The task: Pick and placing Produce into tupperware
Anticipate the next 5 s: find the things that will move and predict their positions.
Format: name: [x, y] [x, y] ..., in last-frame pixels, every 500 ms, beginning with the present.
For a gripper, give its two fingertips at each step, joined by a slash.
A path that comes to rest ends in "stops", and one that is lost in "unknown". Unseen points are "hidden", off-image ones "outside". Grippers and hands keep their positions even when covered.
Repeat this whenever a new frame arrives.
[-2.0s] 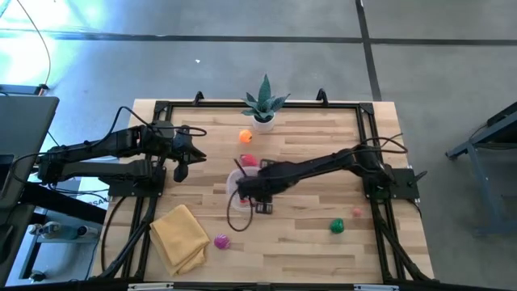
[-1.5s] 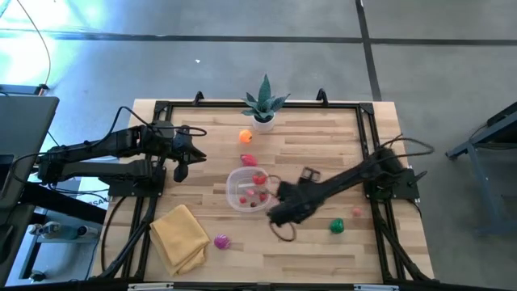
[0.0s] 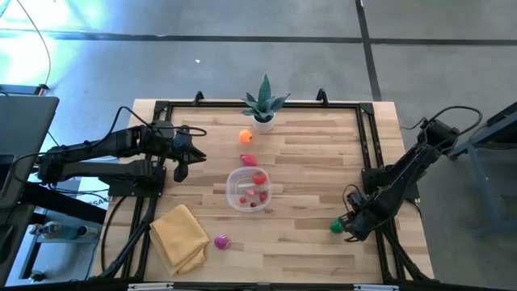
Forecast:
small pink toy fruit: hidden hidden hidden hidden hidden hidden hidden [281, 171] [263, 177] [239, 184] hidden
robot's right gripper: [354, 221]/[363, 218] [353, 218]/[364, 213] [352, 216]/[363, 212] [350, 216]/[361, 213] [351, 216]/[358, 213] [351, 215]/[358, 213] [343, 210]/[349, 207] [298, 184]/[302, 178] [254, 178]/[255, 171] [239, 189]/[239, 182] [240, 192]/[240, 186]

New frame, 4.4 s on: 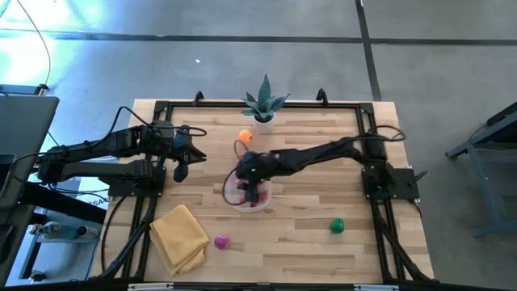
robot's right gripper: [237, 188]/[238, 181] [239, 192]/[239, 185] [240, 192]/[240, 185] [240, 192]/[240, 182] [260, 185]/[261, 174] [288, 200]/[291, 189] [331, 210]/[340, 203] [333, 225]/[344, 221] [332, 227]/[345, 224] [331, 226]/[345, 224] [330, 222]/[344, 222]

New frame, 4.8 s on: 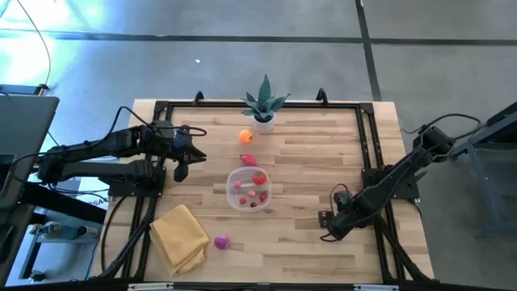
green toy pepper: hidden hidden hidden hidden hidden hidden hidden hidden [262, 176] [247, 178] hidden
robot's right gripper: [332, 225]/[345, 225] [335, 224]/[349, 225] [333, 228]/[347, 229] [330, 224]/[343, 224] [329, 224]/[343, 223] [330, 225]/[342, 224] [330, 226]/[341, 224] [299, 217]/[309, 211] [258, 179]/[265, 169] [243, 186]/[247, 176] [242, 190]/[245, 179]

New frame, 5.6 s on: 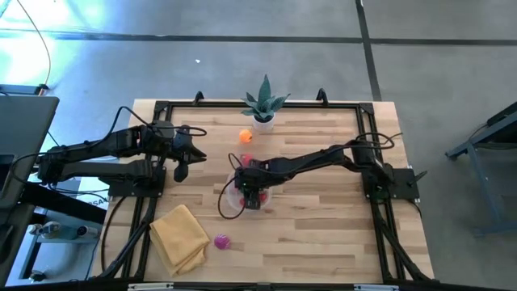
robot's right gripper: [244, 193]/[245, 182] [245, 190]/[247, 179] [245, 189]/[247, 176] [240, 189]/[242, 176] [250, 186]/[252, 172] [278, 175]/[282, 162] [307, 177]/[315, 166] [296, 176]/[301, 164] [305, 167]/[306, 162] [315, 162]/[315, 160] [315, 162]/[315, 159]

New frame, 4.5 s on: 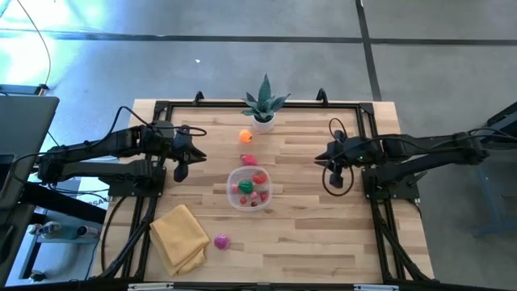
robot's left gripper: [206, 157]/[206, 160] [206, 157]/[206, 160] [213, 147]/[213, 150] [212, 134]/[213, 136] [218, 136]/[219, 138] [234, 132]/[236, 134] [243, 136]/[248, 141] [240, 128]/[248, 135] [240, 127]/[250, 137] [242, 131]/[251, 141] [242, 131]/[253, 141]

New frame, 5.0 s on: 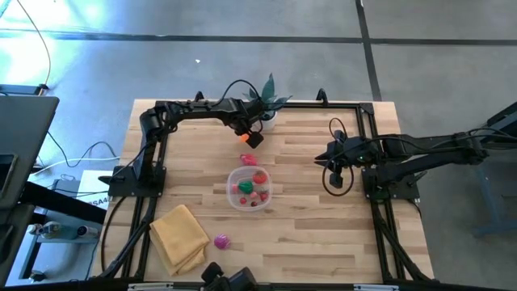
orange toy fruit: [246, 136] [246, 136] [246, 136] [245, 136] [245, 136] [244, 134] [243, 132] hidden hidden [247, 173] [256, 182]
robot's left gripper: [242, 131]/[253, 141] [241, 131]/[251, 141] [242, 132]/[250, 141] [242, 133]/[249, 140] [243, 135]/[250, 141] [246, 135]/[252, 142] [241, 130]/[248, 137] [240, 128]/[246, 136] [241, 147]/[244, 157] [246, 171]/[248, 181] [258, 178]/[259, 188]

